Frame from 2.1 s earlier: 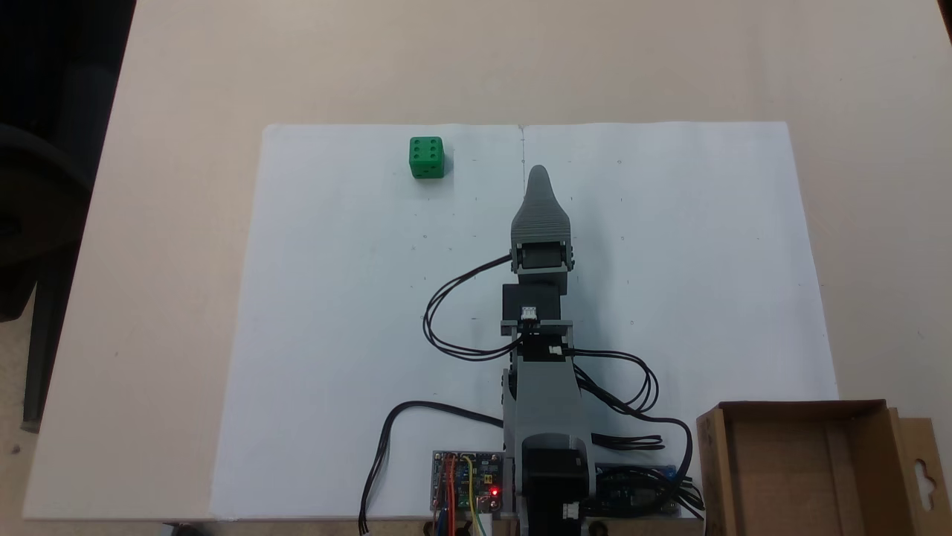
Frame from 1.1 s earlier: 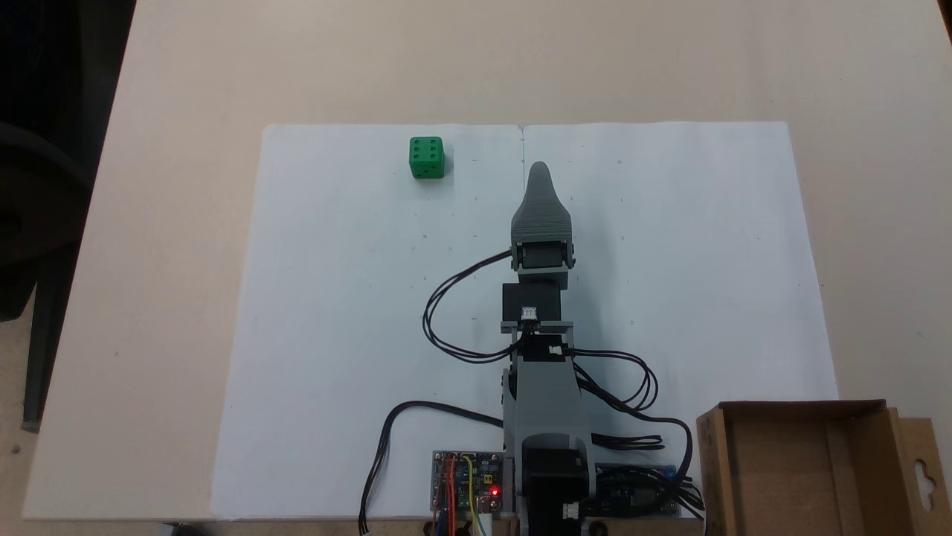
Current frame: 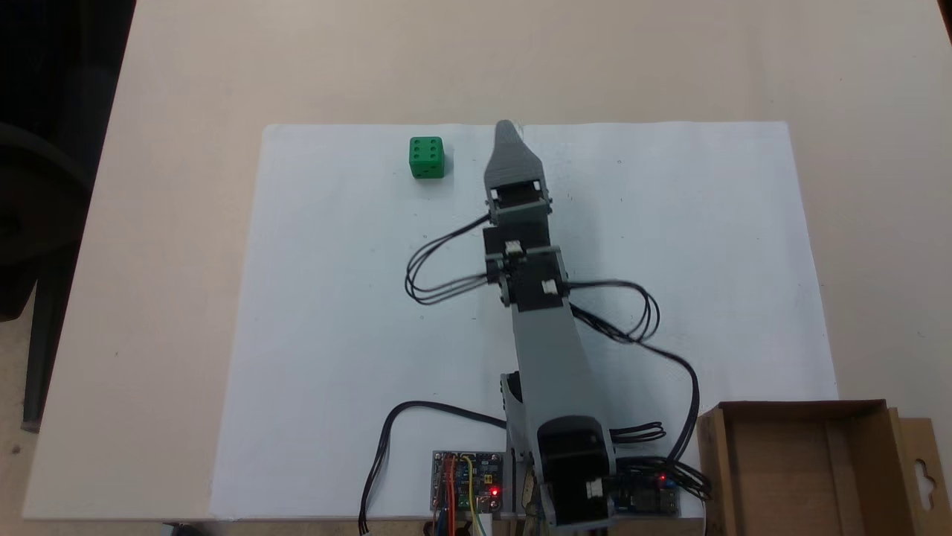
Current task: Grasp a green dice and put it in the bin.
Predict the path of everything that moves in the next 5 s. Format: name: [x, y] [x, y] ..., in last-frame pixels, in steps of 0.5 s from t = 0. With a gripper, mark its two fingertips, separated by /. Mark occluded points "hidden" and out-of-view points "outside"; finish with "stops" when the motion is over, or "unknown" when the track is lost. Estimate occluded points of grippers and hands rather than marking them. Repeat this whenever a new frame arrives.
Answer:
gripper: [501, 117]/[504, 156] [457, 87]/[464, 137] [447, 103]/[444, 152] [452, 131]/[445, 175] [443, 116]/[436, 159] [431, 112]/[425, 155] [423, 126]/[418, 168] [423, 131]/[418, 172] [424, 137]/[420, 174] [424, 139]/[420, 174] [423, 147]/[419, 176]

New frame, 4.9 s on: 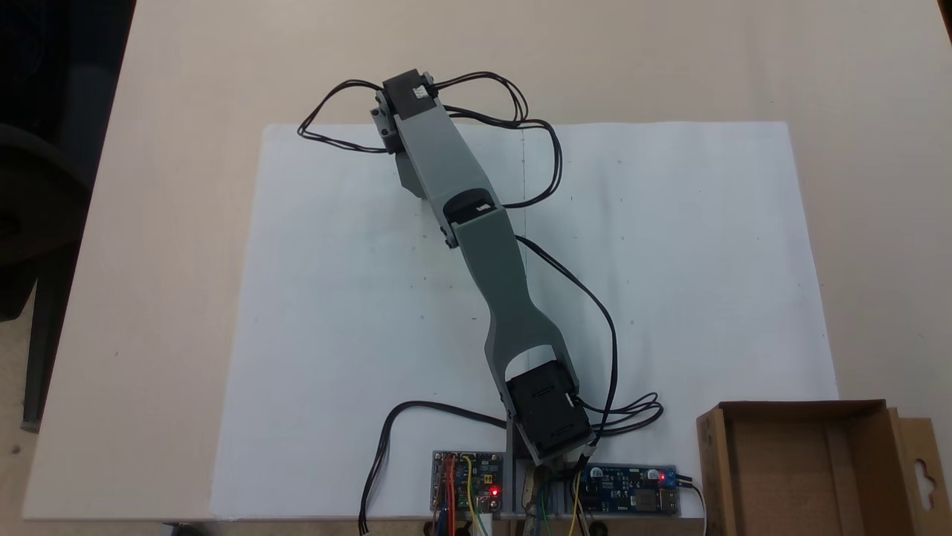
gripper: [422, 147]/[419, 176] [422, 158]/[420, 178] [459, 139]/[453, 160] [653, 119]/[631, 136] [808, 238]/[775, 248] [870, 375]/[834, 378] [885, 467]/[849, 468] [844, 461]/[787, 463] [949, 429]/[874, 439] [822, 115]/[778, 163] [587, 135]/[577, 185]

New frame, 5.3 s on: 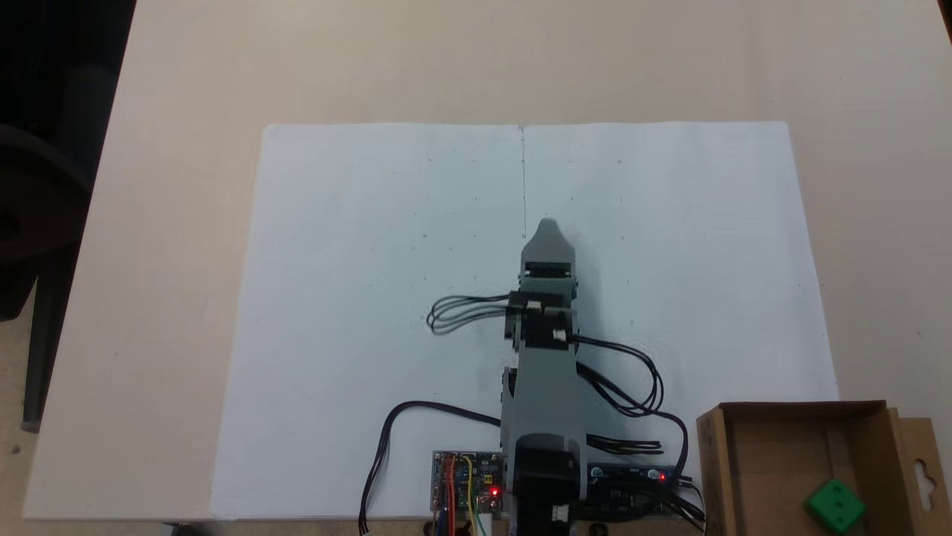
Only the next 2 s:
gripper: [545, 211]/[541, 256] [543, 196]/[540, 233] [549, 177]/[546, 205] [551, 172]/[548, 193] [551, 172]/[548, 193]

